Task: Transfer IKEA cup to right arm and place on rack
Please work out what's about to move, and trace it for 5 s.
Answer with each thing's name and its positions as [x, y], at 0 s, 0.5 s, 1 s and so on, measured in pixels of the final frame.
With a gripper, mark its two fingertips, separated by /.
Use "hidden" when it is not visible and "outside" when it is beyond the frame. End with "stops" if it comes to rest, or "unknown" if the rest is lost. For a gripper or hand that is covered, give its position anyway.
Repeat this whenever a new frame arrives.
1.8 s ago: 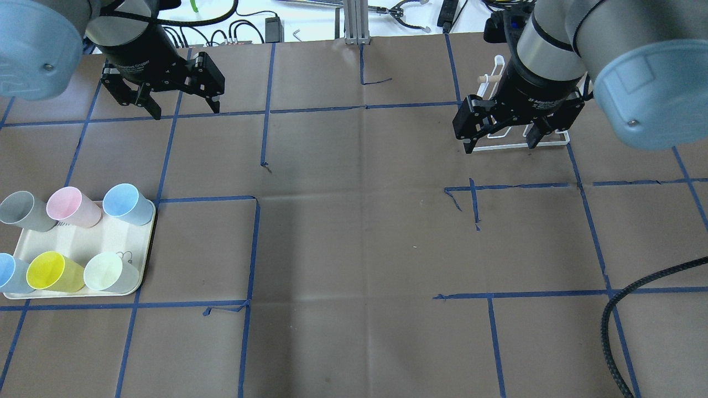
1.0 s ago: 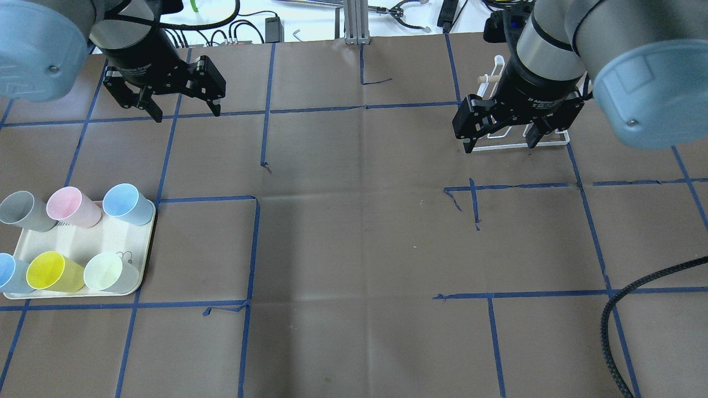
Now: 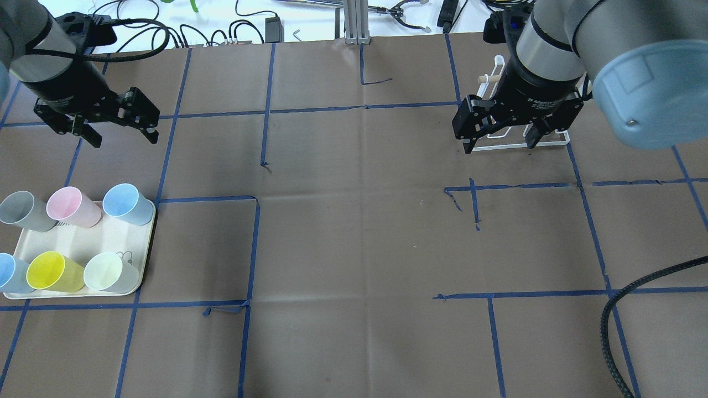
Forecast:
light blue cup: [128, 205] [128, 205] [128, 205] [128, 205] [128, 205] [125, 206] [107, 204] [87, 168] [130, 119] [189, 73] [237, 49]
robot's left gripper: [102, 144]/[154, 140] [70, 160]/[119, 157] [91, 181]/[133, 181] [114, 201]/[153, 201] [121, 208]/[159, 207] [122, 207]/[149, 207] [120, 203]/[121, 203] [99, 167]/[100, 167] [132, 112]/[134, 112] [199, 71]/[200, 71] [241, 48]/[242, 48]
robot's right gripper: [468, 149]/[524, 146] [468, 149]/[524, 146] [468, 149]/[524, 145] [468, 149]/[524, 146] [464, 148]/[521, 145] [435, 115]/[485, 122] [398, 84]/[439, 109] [387, 59]/[414, 98] [398, 61]/[406, 108] [401, 65]/[403, 110] [402, 72]/[404, 115]

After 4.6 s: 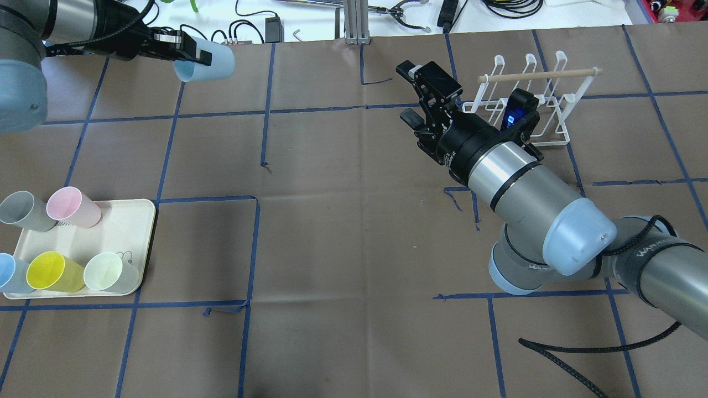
light blue cup: [205, 62] [249, 50] [292, 80] [323, 103] [328, 106] stops
robot's left gripper: [211, 59]/[212, 59] [258, 53]/[259, 54] [320, 93]/[321, 93] [330, 116]/[331, 117] [336, 120]/[337, 121] [339, 121]/[340, 122] [339, 121]/[340, 122] [339, 121]/[340, 122] [339, 121]/[340, 121] [336, 116]/[341, 119] [315, 113]/[346, 123]
robot's right gripper: [402, 66]/[404, 110] [402, 77]/[402, 120] [397, 84]/[390, 131] [376, 97]/[372, 143] [358, 97]/[356, 143] [350, 91]/[350, 137] [344, 83]/[344, 129] [338, 81]/[338, 126] [335, 84]/[336, 123] stops

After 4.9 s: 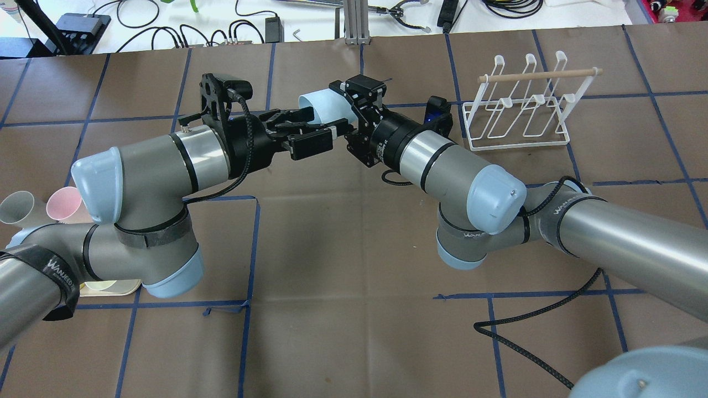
light blue cup: [330, 109] [356, 86] [386, 63] [428, 44] [466, 25] [483, 27] [499, 30] [505, 39] [497, 62] [492, 73] [494, 73]
robot's left gripper: [317, 113]/[347, 123] [279, 104]/[311, 109] [232, 97]/[265, 92] [199, 94]/[239, 80] [173, 112]/[224, 101] [159, 130]/[214, 122] [144, 157]/[200, 151] [69, 206]/[125, 202] [36, 243]/[88, 240] [63, 251]/[110, 248] [95, 263]/[137, 260]
robot's right gripper: [334, 85]/[335, 118] [349, 67]/[349, 101] [393, 35]/[392, 69] [427, 19]/[439, 45] outside/[489, 15] outside [498, 14]/[530, 15] [491, 32]/[521, 32] [489, 39]/[520, 39] [485, 38]/[526, 39] [487, 14]/[531, 15]

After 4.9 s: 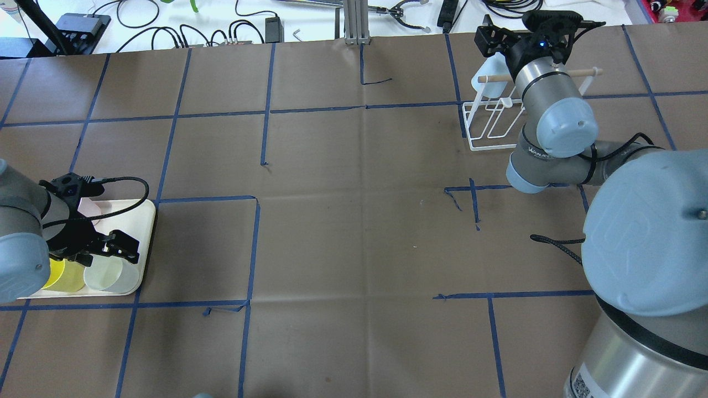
white cup: [111, 273] [107, 274] [104, 274] [85, 237] [55, 175] [114, 100] [194, 36] [254, 39] [298, 64] [308, 74] [313, 76]
robot's left gripper: [92, 262]/[135, 258] [101, 270]/[141, 268] [110, 276]/[130, 275] [101, 252]/[102, 252] [68, 178]/[69, 178] [112, 93]/[113, 93] [200, 29]/[201, 29] [277, 31]/[278, 32] [304, 79]/[304, 80] [315, 90]/[315, 90] [317, 91]/[318, 92]
robot's right gripper: [487, 19]/[530, 20] outside outside/[470, 21] [401, 21]/[419, 61] [397, 31]/[398, 81] [398, 34]/[396, 85] [399, 37]/[397, 87] [401, 47]/[400, 96] [404, 49]/[401, 98] [404, 51]/[402, 101] [399, 63]/[398, 112]

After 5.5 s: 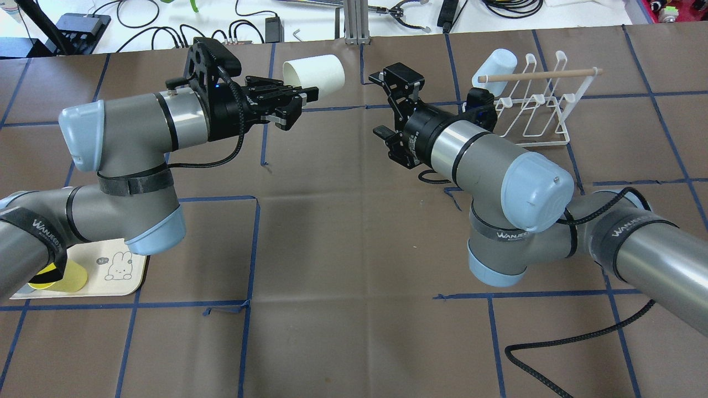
white cup: [314, 76] [314, 76] [314, 76] [314, 76] [314, 76] [314, 76] [316, 75] [319, 73] [333, 61] [390, 20] [461, 6]
robot's left gripper: [317, 92]/[318, 92] [318, 92]/[318, 93] [318, 92]/[319, 93] [318, 92]/[319, 93] [318, 92]/[319, 93] [318, 92]/[319, 92] [315, 88]/[320, 92] [285, 72]/[314, 91] [221, 66]/[252, 77] [187, 66]/[222, 64] [182, 70]/[226, 62]
robot's right gripper: [373, 77]/[376, 126] [347, 66]/[352, 115] [334, 56]/[341, 105] [323, 50]/[331, 99] [316, 47]/[325, 95] [315, 53]/[321, 87] [315, 52]/[321, 87] [315, 51]/[321, 86] [334, 36]/[339, 71] outside/[401, 26] outside/[477, 1]

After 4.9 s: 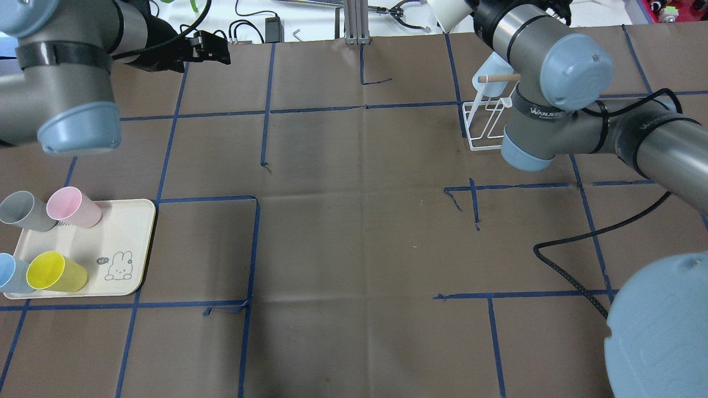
white cup: [452, 7] [514, 4] [563, 8] [575, 24] [575, 36] [568, 52] [559, 69] stops
robot's left gripper: [184, 67]/[226, 59] [163, 110]/[214, 102] [152, 132]/[206, 126] [158, 137]/[213, 132] [161, 135]/[216, 130] stops
robot's right gripper: outside/[467, 3] outside outside [564, 5]/[596, 4] [565, 18]/[596, 17] [559, 31]/[589, 31] [553, 37]/[590, 36] [555, 29]/[596, 29] [546, 33]/[589, 34] [513, 52]/[558, 54] [471, 99]/[518, 100]

